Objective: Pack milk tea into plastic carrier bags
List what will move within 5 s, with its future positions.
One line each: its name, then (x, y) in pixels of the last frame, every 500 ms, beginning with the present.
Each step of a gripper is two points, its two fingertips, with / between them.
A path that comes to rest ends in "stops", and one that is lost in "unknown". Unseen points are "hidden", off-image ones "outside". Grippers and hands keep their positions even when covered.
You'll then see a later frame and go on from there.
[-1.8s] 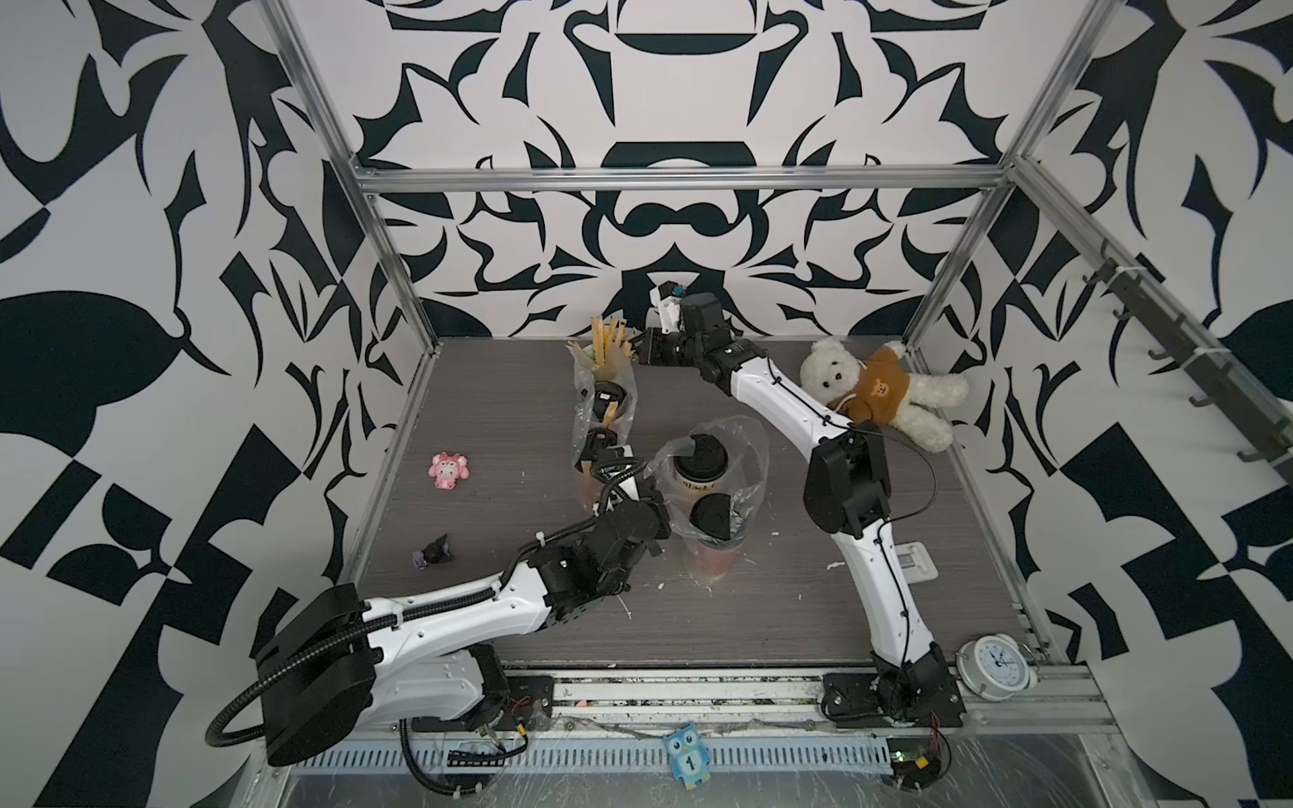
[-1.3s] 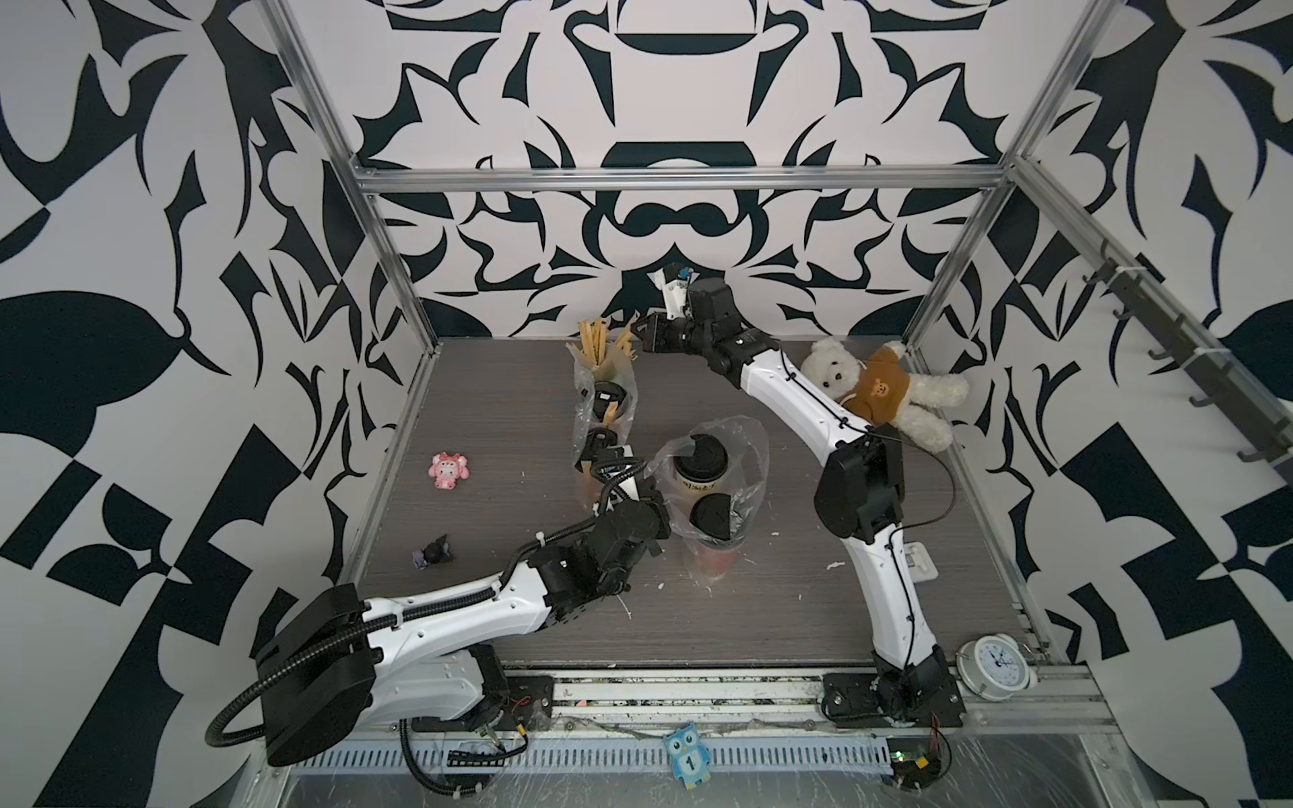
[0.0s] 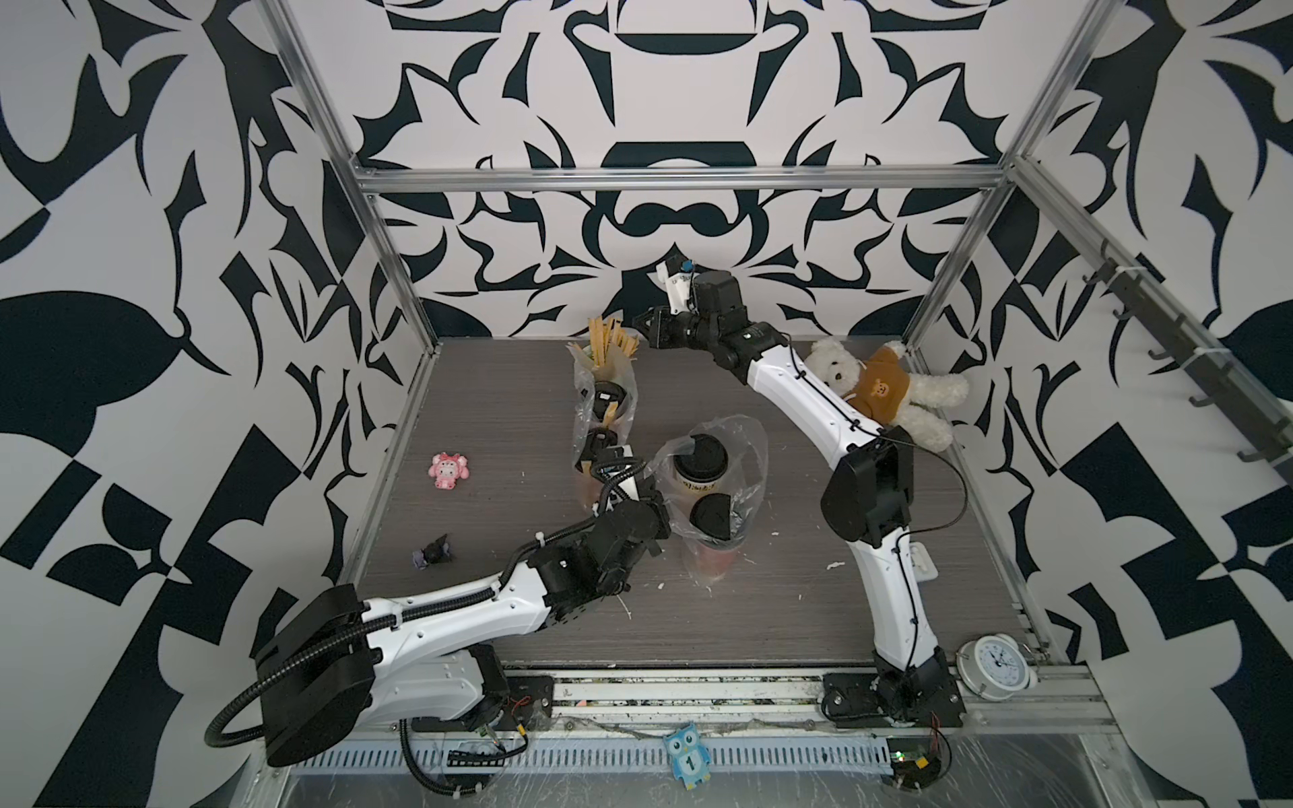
paper-wrapped straw: (618, 351) (618, 351) (618, 351) (618, 351) (624, 348) (639, 330) (710, 331) (726, 419) (737, 484) (744, 499) (749, 507)
right gripper: (634, 325)/(634, 331) (629, 334)/(630, 340) (624, 342)/(626, 348) (625, 344)/(625, 350) (632, 334)/(632, 340) (659, 301)/(659, 307) (749, 307)/(749, 314) (751, 382)/(753, 390) (748, 440)/(753, 448) (751, 454)/(757, 462) (753, 461)/(759, 467)

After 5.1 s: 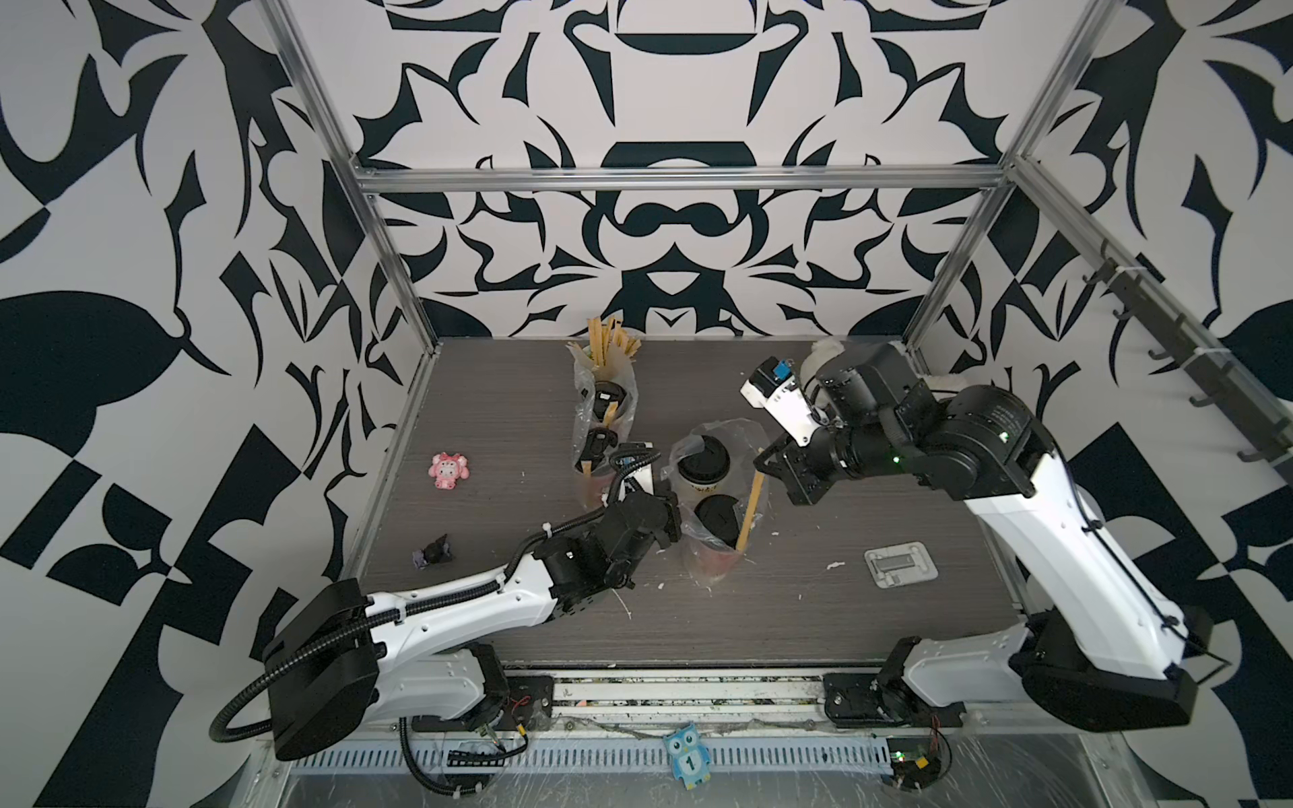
paper-wrapped straw: (750, 509) (732, 522) (726, 526) (726, 529) (724, 538) (720, 545) (719, 553) stops
right gripper: (754, 463)/(760, 469) (739, 474)/(745, 480) (735, 481)/(741, 488) (734, 490)/(740, 497) (726, 506)/(732, 512) (720, 518)/(726, 523) (714, 528)/(720, 535) (712, 530)/(721, 543) (715, 508)/(727, 526) (699, 447)/(709, 463) (653, 336)/(658, 348)

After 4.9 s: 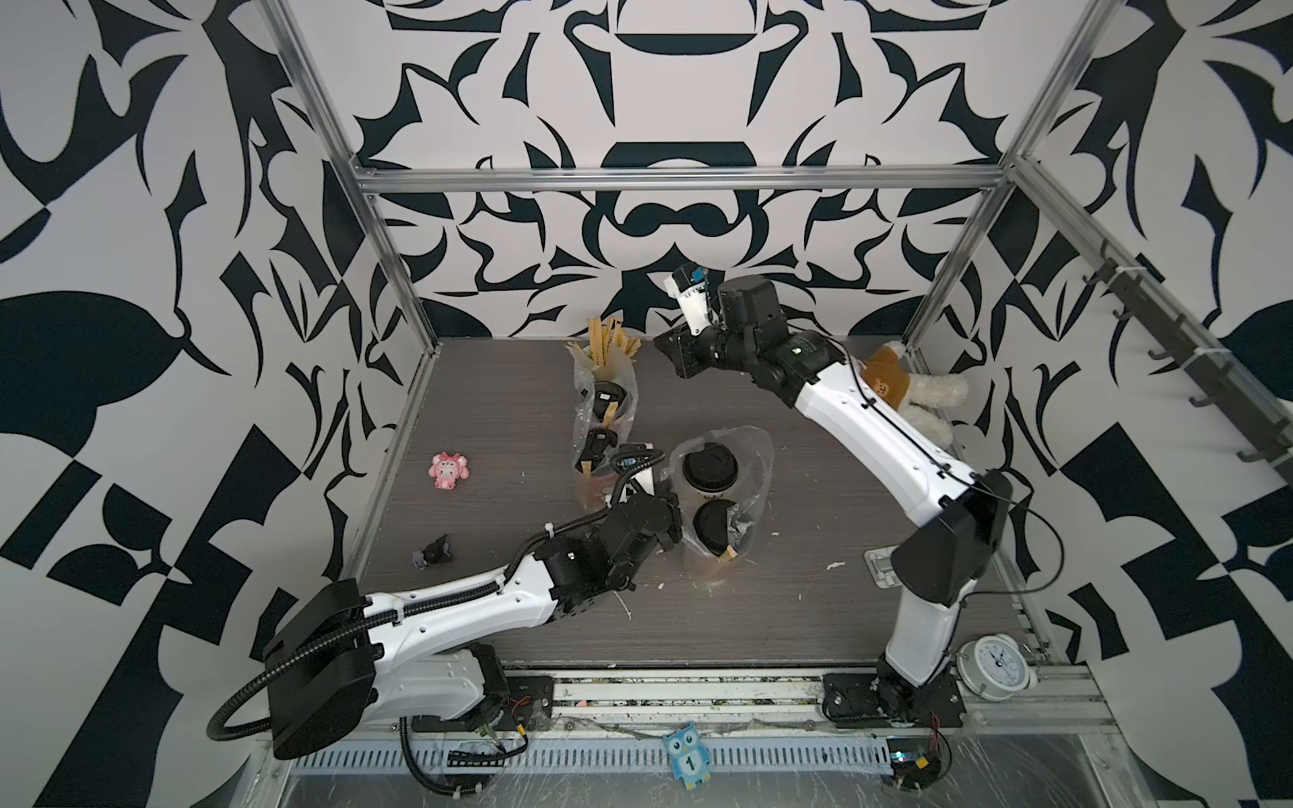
right gripper: (653, 337)/(659, 349) (655, 331)/(657, 343) (640, 329)/(644, 341) (636, 333)/(640, 345) (635, 339)/(638, 348) (634, 335)/(636, 343) (631, 341)/(633, 353) (629, 342)/(631, 354) (624, 344)/(626, 355) (626, 346)/(626, 354) (630, 338)/(630, 344)

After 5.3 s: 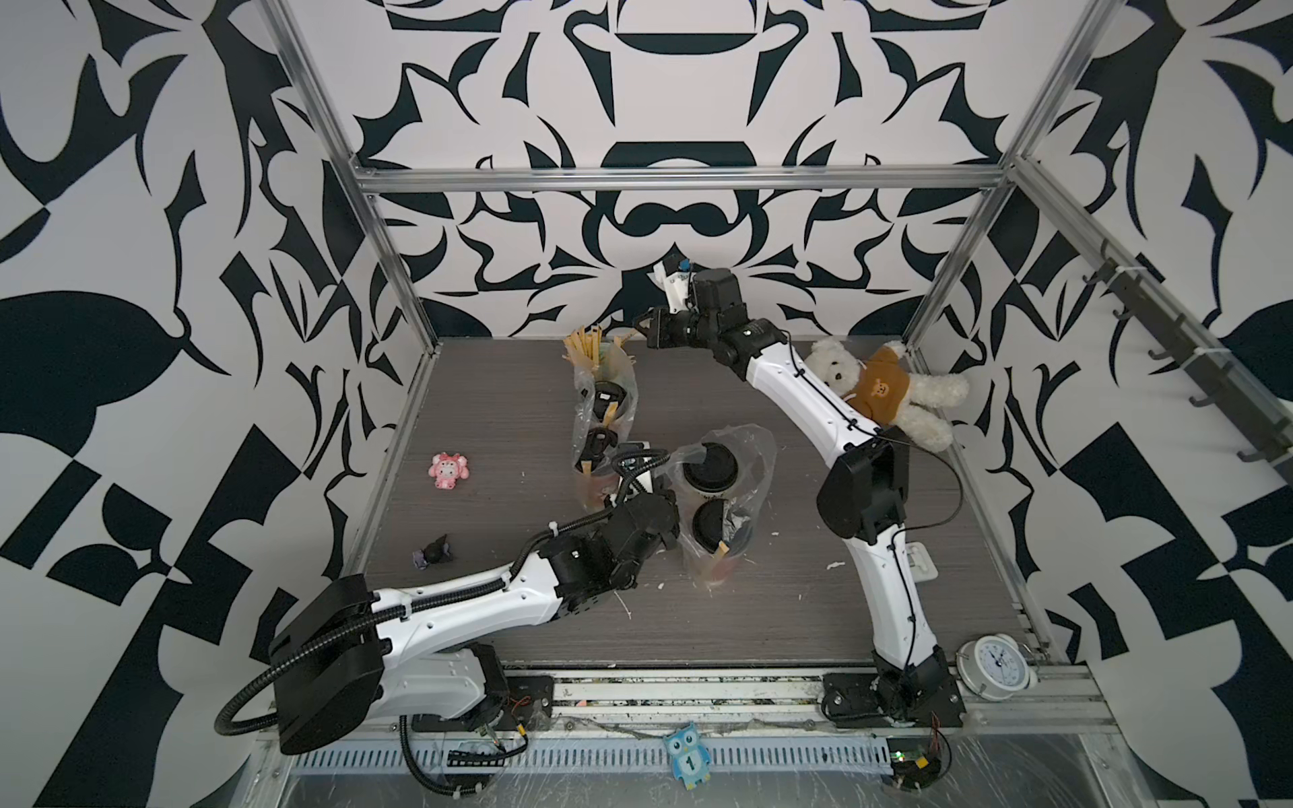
paper-wrapped straw: (624, 343) (643, 332) (690, 332) (743, 367) (752, 431) (740, 432) (721, 428) (707, 424) (703, 428) (699, 438) hidden
right gripper: (636, 323)/(636, 329) (660, 309)/(662, 315) (720, 304)/(722, 312) (775, 337)/(778, 347) (771, 394)/(775, 402) (759, 396)/(763, 404) (737, 396)/(741, 404) (724, 390)/(728, 398) (711, 396)/(715, 402) (701, 410)/(705, 416) (692, 423)/(698, 429)

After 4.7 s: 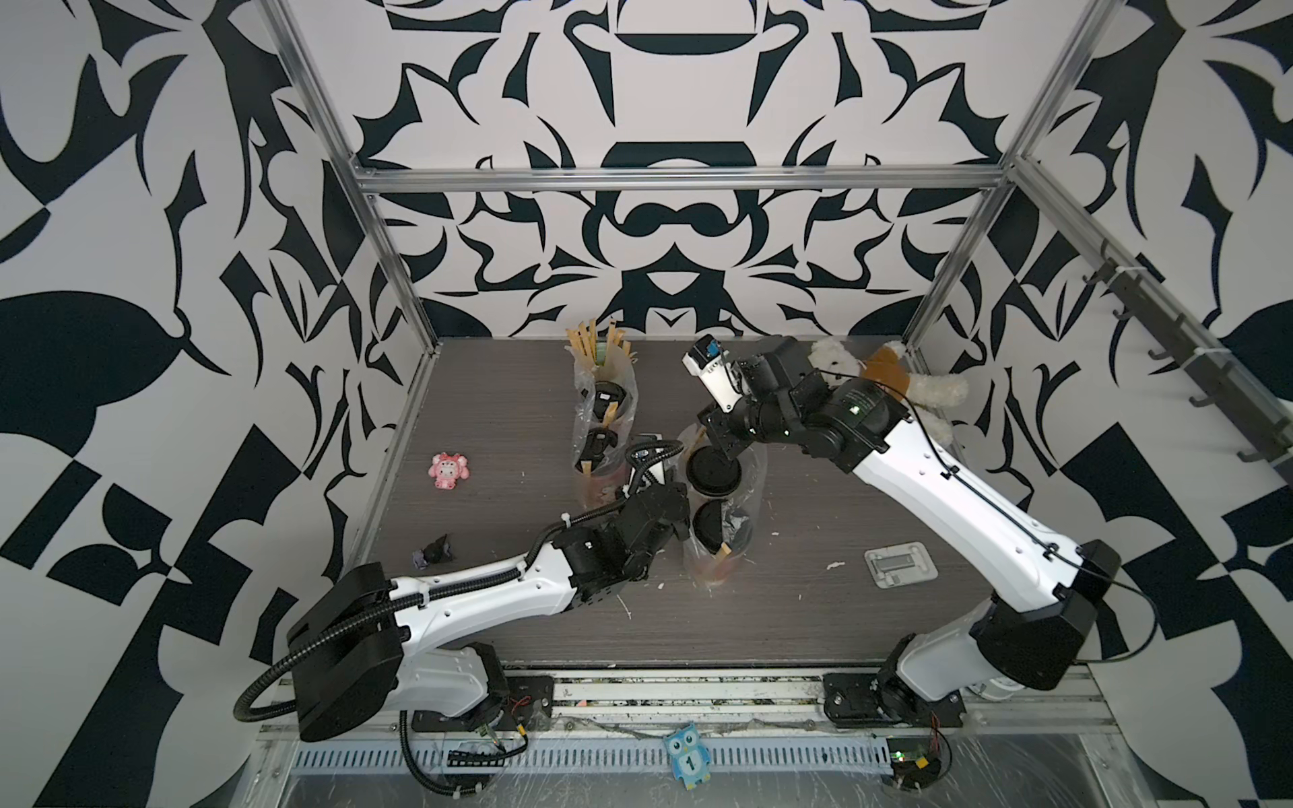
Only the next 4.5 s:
left gripper: (673, 471)/(681, 475) (673, 471)/(681, 475) (672, 471)/(681, 475) (663, 470)/(675, 474) (637, 460)/(651, 461) (611, 450)/(626, 449) (554, 426)/(572, 431) (493, 439)/(516, 443) (502, 468)/(531, 471) (512, 458)/(544, 456)
right gripper: (697, 416)/(703, 422) (688, 430)/(694, 436) (682, 440)/(689, 447) (678, 439)/(689, 449) (704, 420)/(717, 432) (729, 400)/(746, 416) (784, 393)/(792, 412) (820, 441)/(821, 458) (816, 470)/(816, 493) (807, 467)/(809, 495)

